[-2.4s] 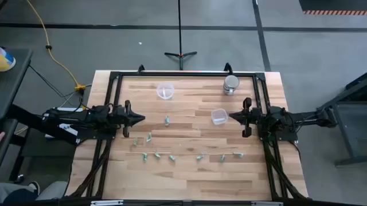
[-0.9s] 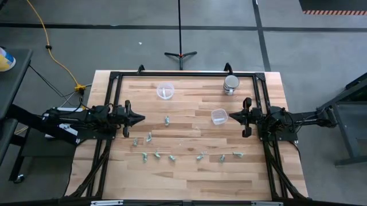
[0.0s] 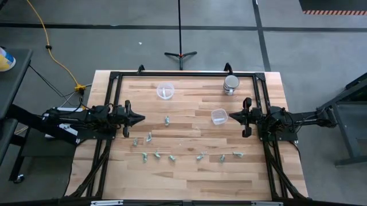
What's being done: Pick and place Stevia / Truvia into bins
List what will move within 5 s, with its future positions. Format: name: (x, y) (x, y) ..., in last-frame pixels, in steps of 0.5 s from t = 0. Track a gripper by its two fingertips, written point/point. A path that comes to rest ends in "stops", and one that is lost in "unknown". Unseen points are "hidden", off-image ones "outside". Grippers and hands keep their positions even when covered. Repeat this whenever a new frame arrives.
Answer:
robot's left gripper: (145, 117)/(145, 119) (145, 117)/(145, 119) (145, 117)/(145, 119) (145, 115)/(145, 117) (142, 105)/(142, 107) stops
robot's right gripper: (229, 115)/(229, 115) (229, 115)/(229, 115) (229, 115)/(229, 115) (229, 115)/(229, 114) (222, 135)/(220, 126) (230, 146)/(231, 141) (236, 156)/(237, 152) (237, 157)/(238, 152) (226, 142)/(226, 141) (218, 114)/(218, 114) (215, 119)/(217, 114)

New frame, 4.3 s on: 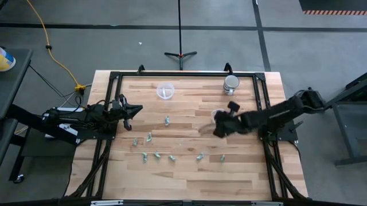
green sweetener packet: (222, 158) hidden hidden hidden hidden hidden hidden (218, 116) (218, 116) (218, 116) hidden
robot's right gripper: (217, 116)/(218, 116) (217, 116)/(218, 113) (212, 152)/(209, 146) (223, 163)/(221, 157) (222, 163)/(220, 158) (210, 129)/(211, 129) (218, 116)/(219, 115) (199, 144)/(197, 138) (202, 159)/(199, 153) (198, 154)/(198, 153) (219, 118)/(219, 118)

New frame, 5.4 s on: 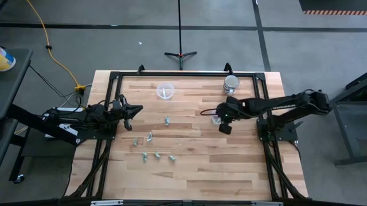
robot's left gripper: (142, 106)/(143, 108) (142, 106)/(143, 108) (143, 106)/(143, 108) (141, 103)/(142, 105) (151, 103)/(156, 112) (163, 112)/(169, 118) (164, 116)/(171, 121) (165, 118)/(169, 123) (174, 113)/(175, 114) (165, 90)/(166, 91) (163, 100)/(166, 103)
robot's right gripper: (219, 117)/(219, 117) (217, 117)/(219, 111) (218, 119)/(218, 115) (231, 114)/(231, 113) (230, 114)/(230, 112) (231, 109)/(231, 107) stops

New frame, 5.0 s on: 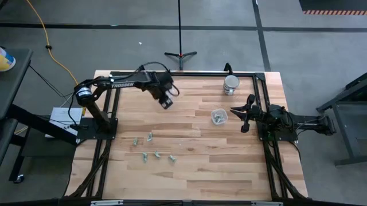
green sweetener packet: (149, 137) (149, 137) hidden hidden hidden hidden hidden hidden (166, 93) stops
robot's left gripper: (163, 100)/(166, 103) (151, 122)/(154, 127) (150, 136)/(153, 140) (150, 137)/(152, 141) (154, 133)/(157, 137) (155, 132)/(156, 133) (165, 98)/(165, 99) (161, 88)/(165, 94) (137, 114)/(145, 124) (132, 136)/(140, 145) (130, 141)/(138, 150)

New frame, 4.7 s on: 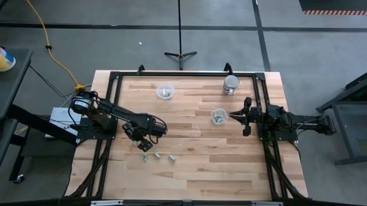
green sweetener packet: (135, 142) (135, 142) hidden hidden hidden hidden (166, 92) stops
robot's left gripper: (130, 138)/(138, 147) (131, 141)/(138, 150) (133, 141)/(136, 146) (141, 140)/(141, 142) (172, 115)/(172, 116) (168, 89)/(169, 91) (175, 106)/(175, 115) (175, 141)/(171, 151) (175, 153)/(171, 163) (176, 157)/(172, 164) (174, 151)/(174, 152)

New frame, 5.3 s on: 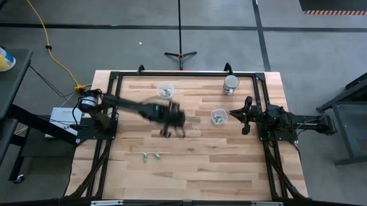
green sweetener packet: (157, 155) (157, 155) (157, 155) (157, 155) hidden hidden hidden hidden hidden hidden (165, 92)
robot's left gripper: (176, 119)/(176, 120) (171, 91)/(171, 91) (170, 88)/(170, 97) (161, 122)/(159, 130) (160, 151)/(156, 159) (160, 152)/(157, 159) (164, 144)/(164, 145) (172, 106)/(172, 107) (164, 85)/(165, 89) (155, 115)/(157, 122) (144, 140)/(151, 146)

